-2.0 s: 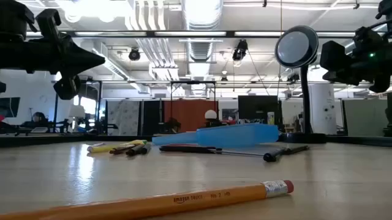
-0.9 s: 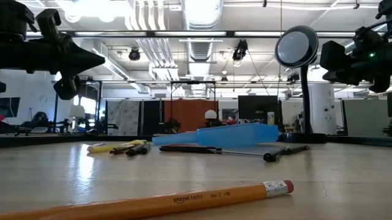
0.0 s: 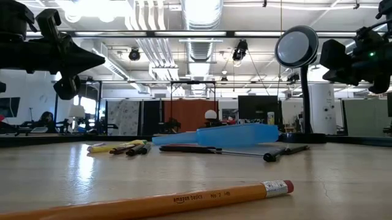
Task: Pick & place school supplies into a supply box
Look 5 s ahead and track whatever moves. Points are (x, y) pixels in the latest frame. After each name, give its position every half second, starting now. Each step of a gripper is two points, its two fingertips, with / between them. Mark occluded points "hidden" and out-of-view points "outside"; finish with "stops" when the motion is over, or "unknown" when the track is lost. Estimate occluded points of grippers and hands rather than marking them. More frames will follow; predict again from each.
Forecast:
robot's right gripper: (323, 77)/(323, 77) (317, 76)/(317, 76) (291, 37)/(291, 37) (267, 26)/(267, 26) (253, 47)/(256, 50) (269, 90)/(296, 97) (287, 131)/(316, 134) (288, 148)/(314, 150) (226, 89)/(238, 99) (171, 100)/(183, 107) (168, 128)/(178, 129)

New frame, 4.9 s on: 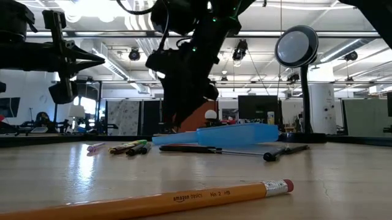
black-handled scissors: (202, 150) (202, 150) (192, 132) (181, 115) (174, 82) (226, 100) (239, 125) hidden hidden hidden hidden
robot's left gripper: (105, 68)/(105, 68) (105, 68)/(105, 68) (105, 68)/(105, 68) (105, 68)/(105, 68) (105, 68)/(105, 68) (105, 67)/(105, 67) (105, 67)/(105, 67) (105, 67)/(105, 67) (106, 70)/(106, 70) (115, 61)/(115, 61) (126, 87)/(126, 87)
robot's right gripper: (165, 122)/(176, 123) (176, 137)/(185, 137) (172, 153)/(182, 152) (180, 151)/(183, 150) (168, 77)/(171, 79) (226, 98)/(230, 98) (239, 126)/(243, 125) (233, 116)/(248, 114) (238, 62)/(253, 62) (246, 71)/(259, 69) (251, 74)/(261, 73)

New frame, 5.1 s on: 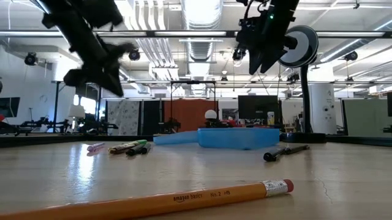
green highlighter: (132, 145) (132, 145) (132, 145) (132, 145) (132, 145) (130, 144) (147, 139) (195, 127) hidden hidden hidden
pink pen: (96, 147) (96, 147) (96, 147) (96, 147) (96, 147) (96, 147) (93, 147) (86, 147) stops
robot's left gripper: (123, 96)/(123, 96) (108, 131)/(113, 131) (120, 131)/(127, 132) (134, 133)/(141, 134) (134, 144)/(142, 145) (132, 148)/(137, 149) (127, 133)/(128, 133) (185, 81)/(186, 81) (226, 108)/(226, 108) (182, 77)/(182, 77) (102, 93)/(102, 93)
robot's right gripper: (252, 74)/(262, 73) (245, 88)/(256, 89) (247, 92)/(259, 94) (247, 93)/(259, 94) (249, 95)/(261, 96) (250, 94)/(262, 96) (256, 71)/(268, 74) (267, 53)/(279, 57) (280, 50)/(293, 54) (281, 52)/(293, 56) (275, 49)/(286, 55)

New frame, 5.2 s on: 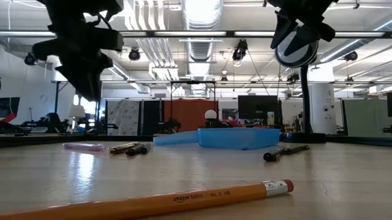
pink pen: (83, 147) (83, 147) (83, 147) (83, 147) (83, 147) (80, 147) (122, 120) (195, 75) (224, 108) hidden hidden
gray pen with black tip: (146, 149) (146, 149) (146, 149) (146, 149) (146, 149) (146, 149) (151, 149) (159, 149) stops
robot's left gripper: (98, 100)/(94, 100) (108, 102)/(104, 105) (104, 104)/(98, 107) (89, 131)/(80, 135) (89, 142)/(81, 145) (83, 152)/(77, 154) (102, 131)/(102, 131) (198, 75)/(198, 74) (230, 116)/(230, 116) (220, 106)/(226, 104) (195, 44)/(200, 40)
robot's right gripper: (272, 49)/(284, 55) (265, 62)/(277, 68) (261, 59)/(273, 66) (261, 59)/(273, 66) (261, 59)/(273, 66) (261, 59)/(273, 66) (260, 40)/(272, 47) (271, 25)/(281, 33) (279, 32)/(289, 38) (283, 37)/(291, 43) (307, 70)/(298, 74)

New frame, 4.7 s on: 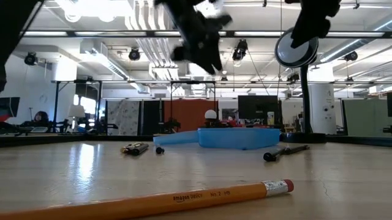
slim black pen: (296, 149) (296, 149) (296, 149) (296, 149) (297, 150) (285, 111) (256, 116) hidden hidden hidden hidden
black retractable pen: (275, 154) (275, 154) (275, 154) (275, 154) (275, 154) (264, 154) stops
robot's left gripper: (214, 75)/(220, 72) (181, 43)/(187, 39) (160, 56)/(165, 49) (153, 55)/(158, 49) (153, 58)/(158, 52) (154, 56)/(159, 50) (156, 49)/(161, 42) (135, 72)/(142, 66) (130, 108)/(139, 104) (123, 107)/(131, 105) (126, 128)/(138, 125)
robot's right gripper: (292, 41)/(292, 49) (313, 90)/(299, 92) (313, 137)/(294, 136) (317, 159)/(294, 155) (306, 162)/(298, 161) (280, 118)/(280, 118) (247, 119)/(244, 118) (242, 106)/(237, 102) (258, 82)/(259, 80) (249, 72)/(256, 74) (260, 77)/(267, 78)

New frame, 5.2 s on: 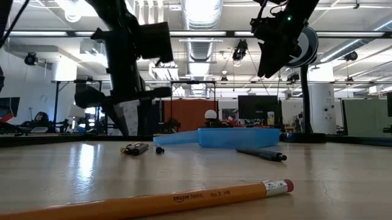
yellow pen: (128, 148) (129, 148) (111, 148) (108, 143) (134, 112) (212, 88) (234, 127) hidden hidden hidden hidden
brown pen: (133, 149) (146, 143) (143, 143) stops
robot's left gripper: (130, 138)/(143, 136) (126, 149)/(139, 148) (107, 149)/(120, 150) (104, 154)/(109, 155) (141, 103)/(144, 102) (223, 80)/(223, 79) (236, 101)/(236, 101) (214, 85)/(214, 85) (205, 110)/(206, 111) (208, 81)/(210, 84) (201, 90)/(205, 92)
robot's right gripper: (259, 77)/(266, 78) (260, 77)/(266, 78) (260, 78)/(267, 79) (260, 78)/(267, 79) (262, 61)/(270, 61) (272, 47)/(280, 48) (281, 45)/(289, 45) (279, 46)/(286, 49) (288, 52)/(296, 55) (289, 53)/(296, 55) (287, 44)/(292, 48)

